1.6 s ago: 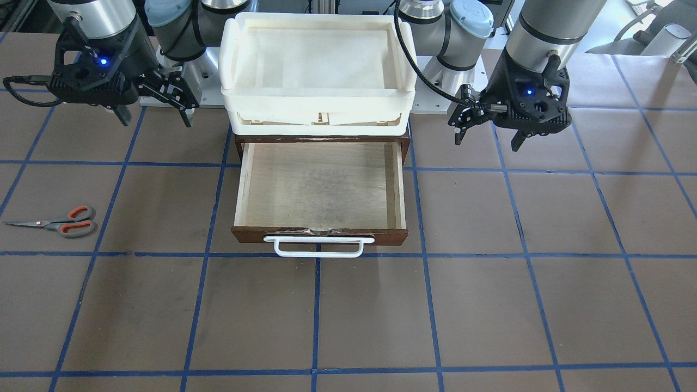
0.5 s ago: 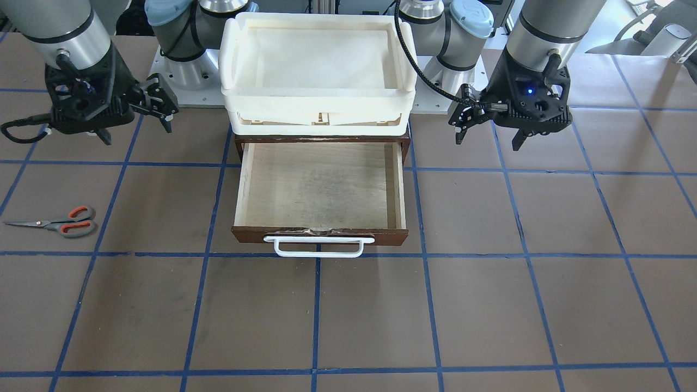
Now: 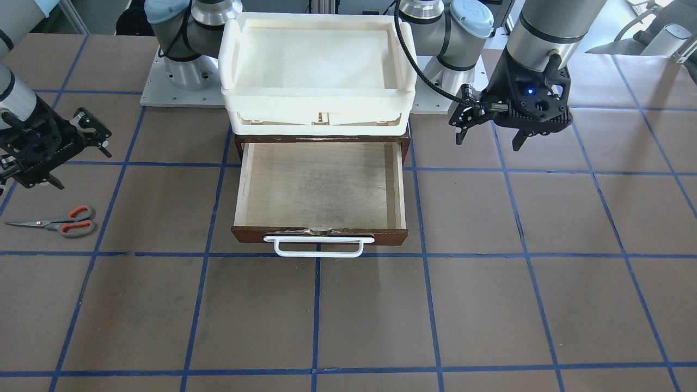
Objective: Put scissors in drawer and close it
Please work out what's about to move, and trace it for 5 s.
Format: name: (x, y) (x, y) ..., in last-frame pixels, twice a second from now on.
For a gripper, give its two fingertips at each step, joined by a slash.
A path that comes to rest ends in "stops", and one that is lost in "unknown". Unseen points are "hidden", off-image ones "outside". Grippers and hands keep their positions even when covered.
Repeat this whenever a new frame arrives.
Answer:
orange-handled scissors: (59, 223) (59, 223) (59, 223) (59, 223) (59, 223) (59, 223) (55, 222) (49, 219) (33, 204) (83, 192) (181, 186)
robot's right gripper: (109, 157)/(65, 185) (68, 182)/(40, 217) (53, 198)/(39, 232) (57, 208)/(47, 240) (56, 208)/(49, 236) (56, 212)/(50, 234) (54, 219)/(52, 229) (46, 219)/(43, 229) (19, 203)/(14, 215) (43, 167)/(37, 181) (163, 144)/(160, 157)

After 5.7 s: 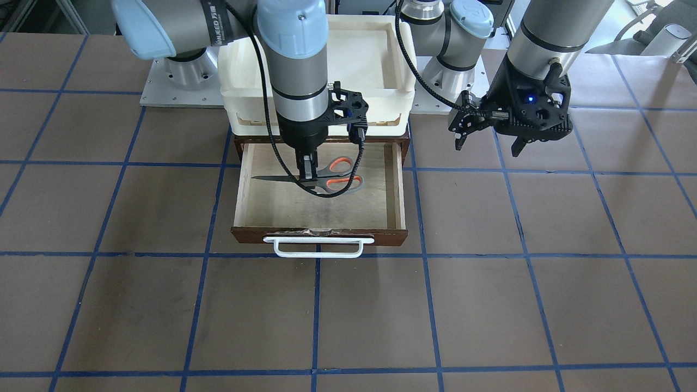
orange-handled scissors: (318, 177) (325, 185) (332, 192) (334, 196) (335, 201) stops
robot's left gripper: (516, 147)/(463, 142) (514, 151)/(462, 146) (523, 151)/(470, 146) (531, 144)/(476, 139) (530, 137)/(476, 133) (533, 136)/(478, 132) (532, 150)/(478, 145) (529, 155)/(476, 150) (523, 162)/(470, 157) (502, 181)/(449, 176) (457, 218)/(406, 216)
robot's right gripper: (309, 173)/(310, 185) (326, 185)/(328, 196) (327, 188)/(328, 200) (327, 181)/(329, 205) (306, 168)/(304, 206) (231, 146)/(203, 183) (219, 113)/(164, 134) (226, 90)/(168, 102) (225, 92)/(166, 98) (208, 84)/(150, 81) (209, 81)/(150, 78)

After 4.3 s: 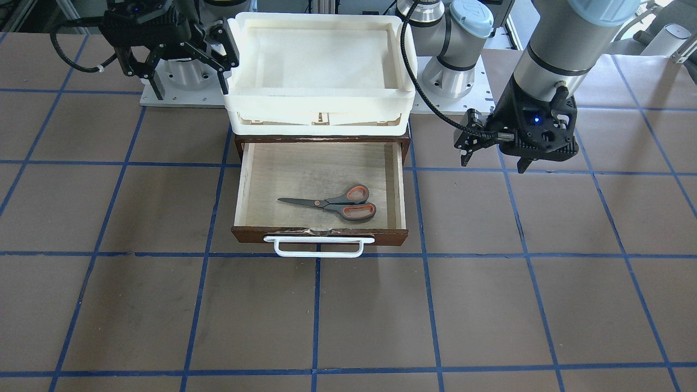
robot's left gripper: (510, 173)/(458, 167) (474, 206)/(422, 203) (431, 240)/(381, 240) (404, 265)/(358, 269) (395, 271)/(352, 276) (393, 261)/(351, 267) (394, 251)/(352, 257) (394, 242)/(352, 248) (395, 236)/(353, 243) (396, 236)/(354, 245) (390, 241)/(350, 254)

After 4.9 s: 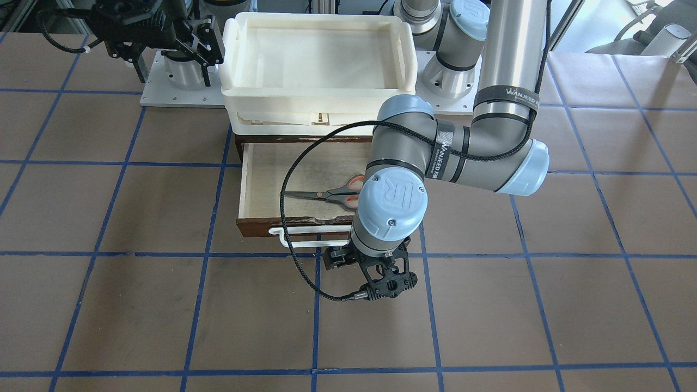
orange-handled scissors: (334, 195) (334, 193) (334, 192) (334, 189) (333, 182) (333, 175) (332, 165) (332, 159) hidden hidden hidden
wooden drawer with white handle: (321, 188) (321, 187) (321, 185) (321, 182) (321, 177) (321, 171) (321, 163) (322, 155) (322, 148) (322, 144) (322, 142)
robot's left gripper: (392, 241)/(351, 253) (387, 237)/(347, 251) (388, 231)/(349, 244) (390, 219)/(350, 233) (391, 209)/(351, 223) (393, 199)/(353, 213) (392, 189)/(353, 203) (392, 179)/(353, 192) (392, 170)/(353, 183) (393, 163)/(355, 176) (393, 159)/(355, 172)

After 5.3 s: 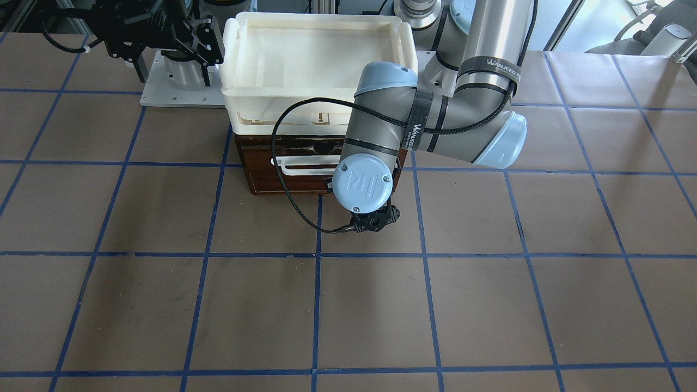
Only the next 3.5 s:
robot's left gripper: (391, 157)/(353, 169) (391, 157)/(353, 169) (397, 180)/(357, 193) (452, 204)/(403, 210) (516, 186)/(459, 187) (528, 174)/(471, 175) (534, 156)/(478, 158) (540, 147)/(484, 149)

